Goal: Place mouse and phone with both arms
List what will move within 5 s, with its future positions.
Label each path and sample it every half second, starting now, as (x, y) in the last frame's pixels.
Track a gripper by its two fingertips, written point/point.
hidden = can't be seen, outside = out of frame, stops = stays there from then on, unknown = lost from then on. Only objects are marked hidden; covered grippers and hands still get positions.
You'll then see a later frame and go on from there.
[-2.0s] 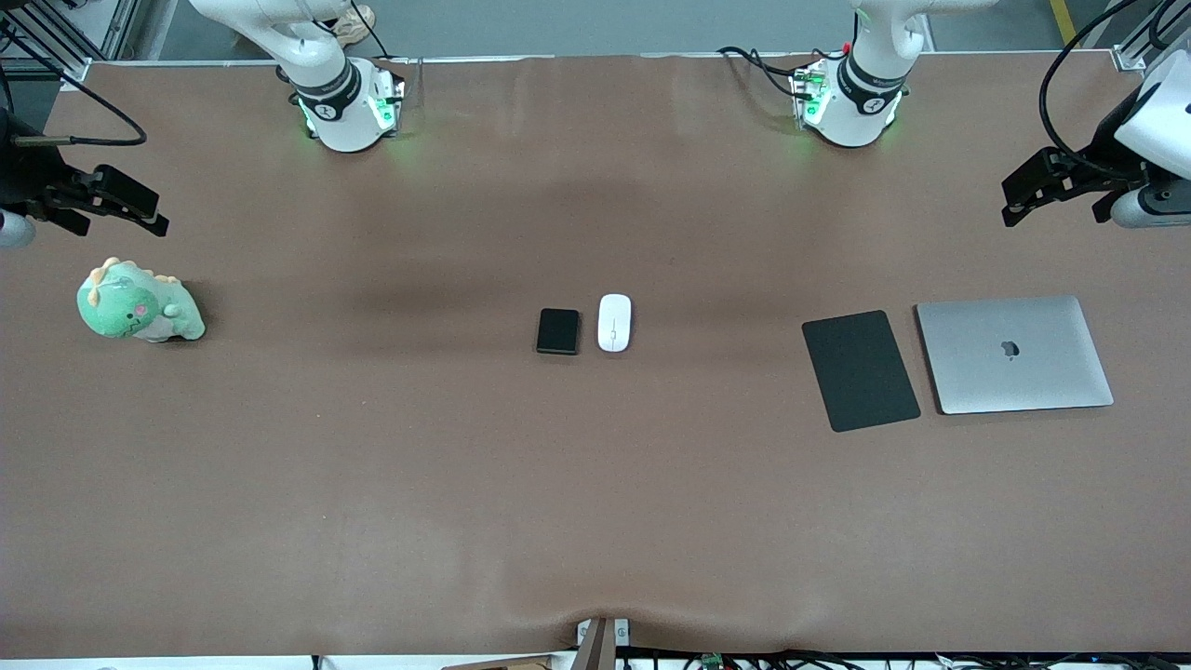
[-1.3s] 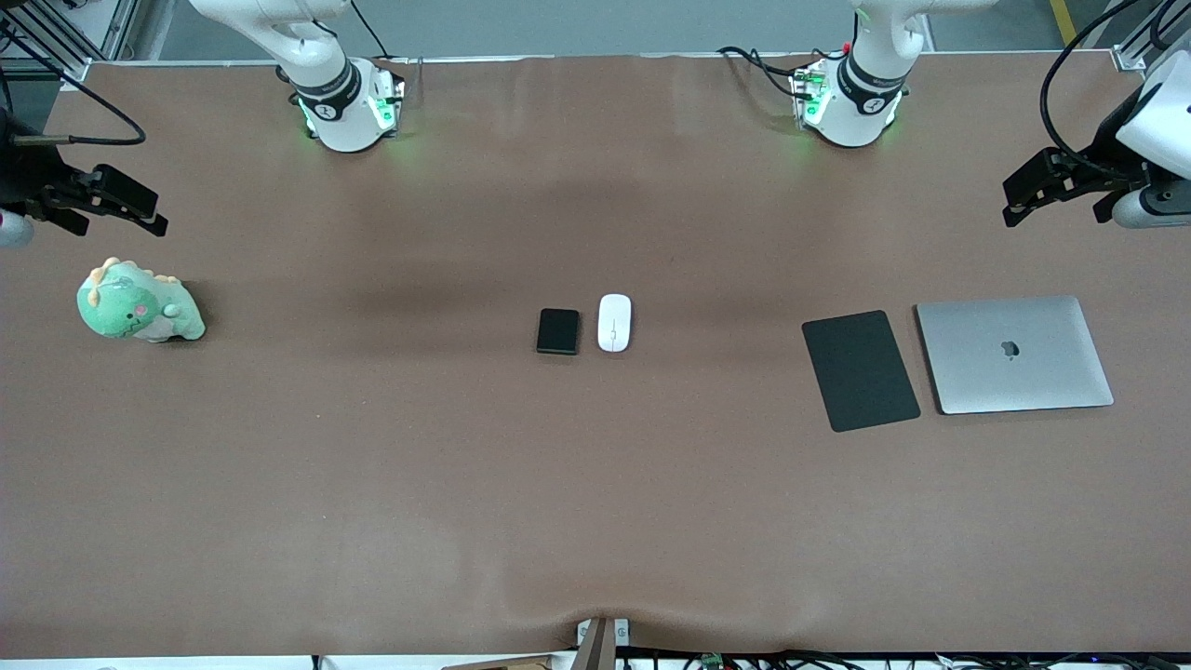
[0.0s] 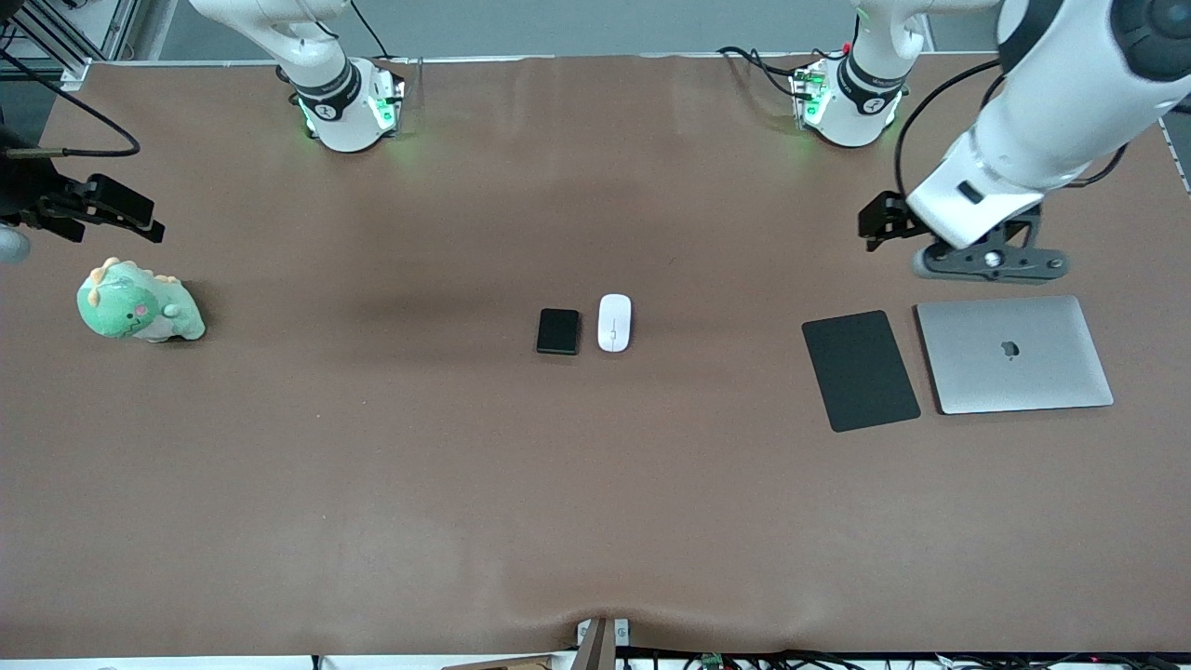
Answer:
white computer mouse: (614, 322) (614, 322) (614, 322) (614, 322) (614, 322) hidden hidden hidden hidden hidden (859, 369)
robot's left gripper: (870, 245)/(945, 250) (786, 268)/(856, 278) (681, 287)/(742, 294) (631, 302)/(686, 306) (601, 309)/(648, 310) (593, 312)/(635, 312) (598, 317)/(635, 315) (604, 321)/(635, 319) (704, 347)/(738, 338) (819, 367)/(853, 356) (846, 373)/(877, 361)
robot's right gripper: (86, 235)/(160, 236) (88, 235)/(162, 235) (87, 235)/(161, 235) (87, 235)/(160, 236) (85, 235)/(159, 236) (85, 235)/(159, 235) (85, 235)/(159, 235) (86, 235)/(159, 235) (88, 237)/(161, 238) (118, 255)/(189, 254) (186, 275)/(254, 268)

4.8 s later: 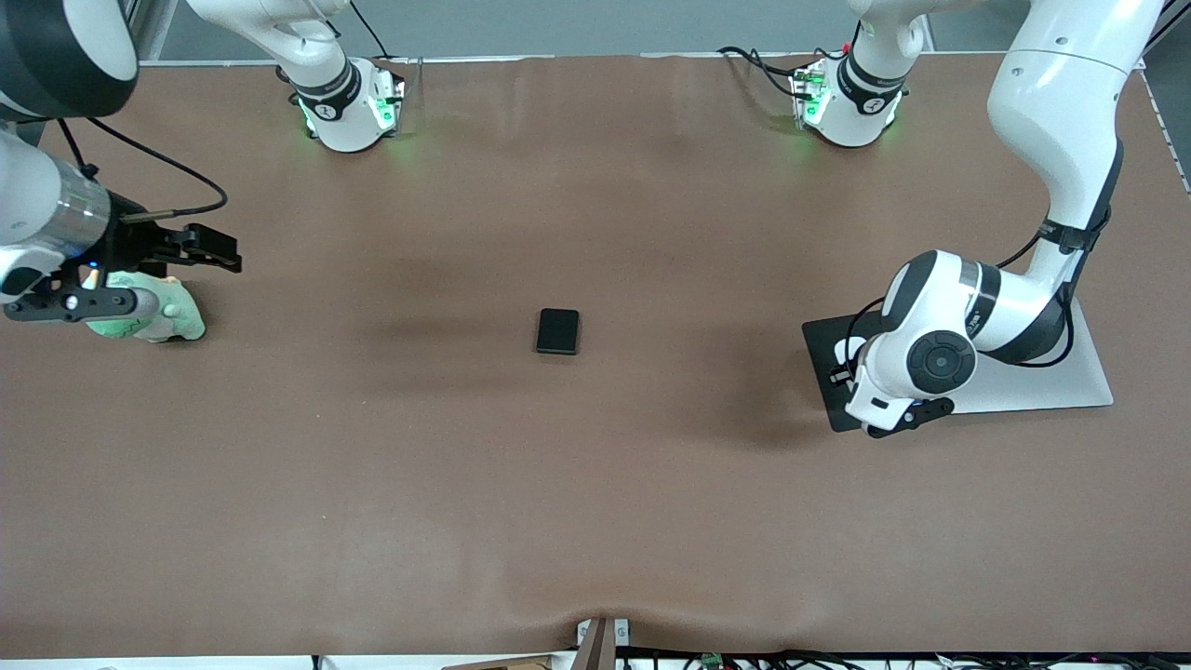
robot's left gripper: (841, 370)/(874, 358) (849, 375)/(880, 365) (840, 372)/(871, 362) (853, 375)/(884, 367) (856, 391)/(906, 377) (952, 383)/(1021, 364) (996, 346)/(1072, 333) (1017, 285)/(1103, 278) (1042, 245)/(1127, 244) (1032, 244)/(1116, 245) (1031, 245)/(1114, 245)
robot's right gripper: (166, 270)/(235, 264) (234, 290)/(301, 278) (310, 303)/(375, 290) (384, 300)/(446, 289) (432, 306)/(490, 292) (492, 307)/(547, 300) (520, 314)/(571, 312) (528, 322)/(577, 322) (527, 324)/(574, 328) (534, 327)/(580, 332) (539, 329)/(584, 332)

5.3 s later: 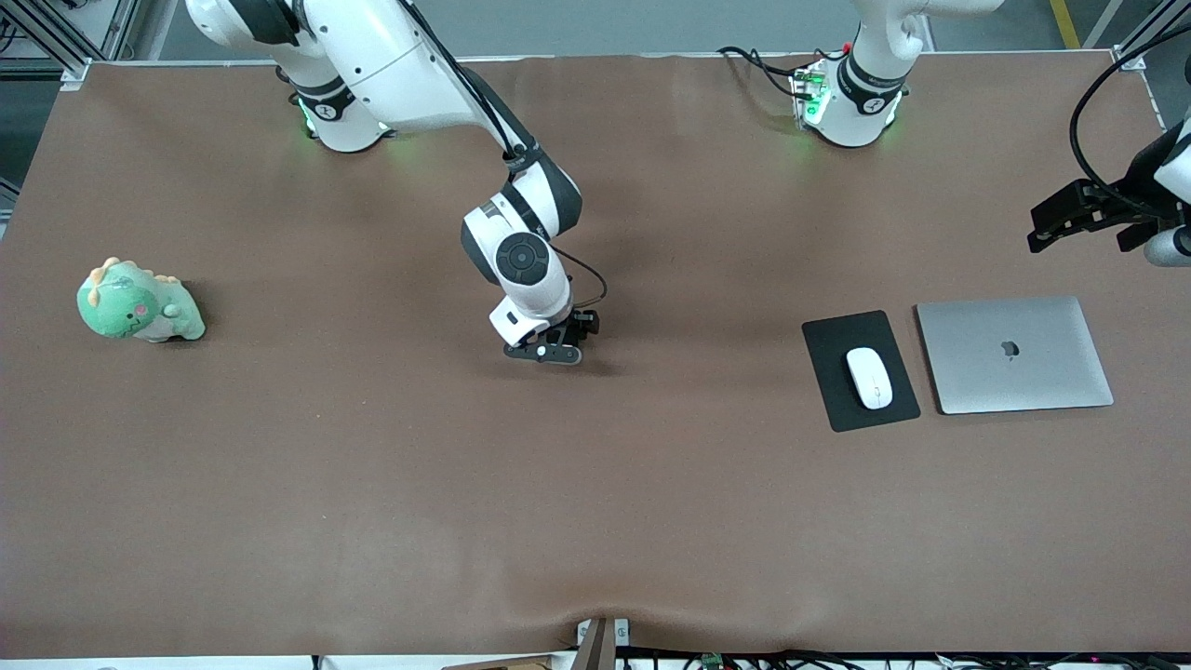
small black phone: (558, 331) (558, 331) (524, 339) (452, 348) (380, 344) (323, 342) (289, 341) (262, 339) stops
robot's left gripper: (1035, 246)/(1118, 244) (1044, 246)/(1126, 243) (1043, 246)/(1126, 243) (1040, 246)/(1122, 244) (1024, 245)/(1106, 244) (1022, 244)/(1105, 244) (1032, 234)/(1117, 234) (1016, 233)/(1101, 234) stops
robot's right gripper: (541, 329)/(584, 332) (540, 324)/(579, 328) (505, 332)/(545, 341) (438, 340)/(479, 350) (364, 338)/(404, 347) (307, 338)/(347, 344) (273, 341)/(312, 342) (246, 336)/(284, 337) (234, 339)/(271, 337) (240, 337)/(276, 335) (224, 335)/(268, 332)

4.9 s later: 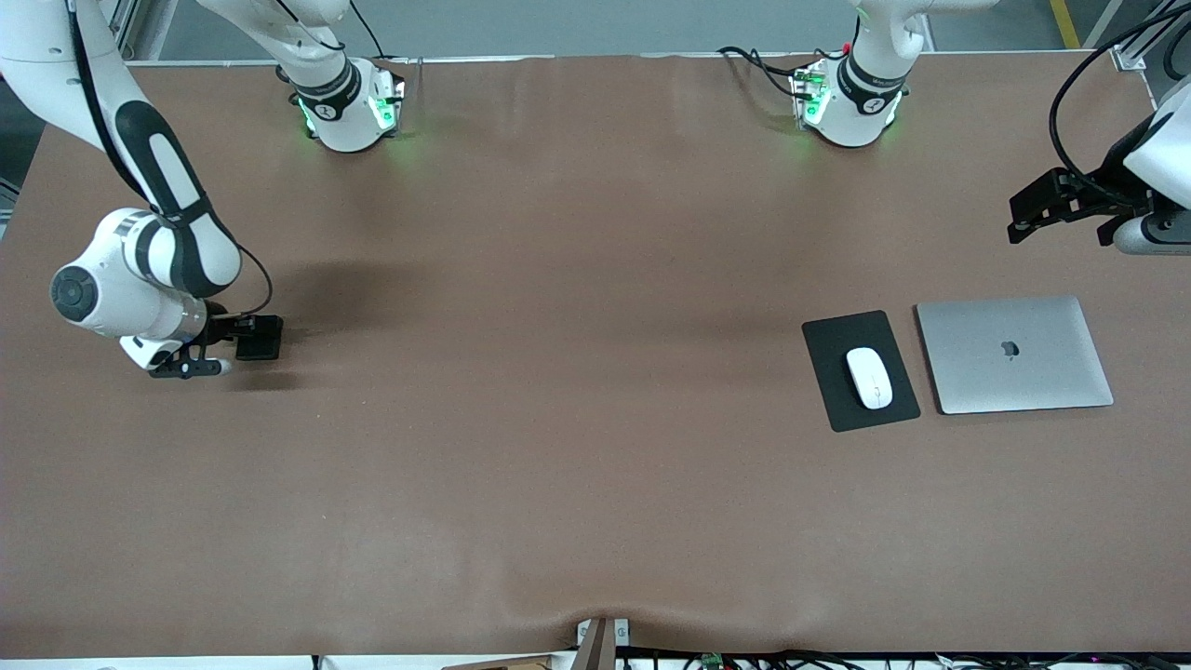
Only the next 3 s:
robot's left gripper: (1014, 237)/(1097, 238) (1014, 237)/(1097, 238) (1014, 236)/(1097, 238) (1020, 236)/(1104, 237) (1018, 233)/(1101, 233) (1015, 217)/(1098, 218) (1019, 211)/(1103, 212)
robot's right gripper: (230, 334)/(274, 332) (198, 335)/(247, 326) (157, 327)/(211, 312) (101, 321)/(162, 298) (50, 283)/(122, 255) (29, 238)/(106, 217) (42, 224)/(117, 207)

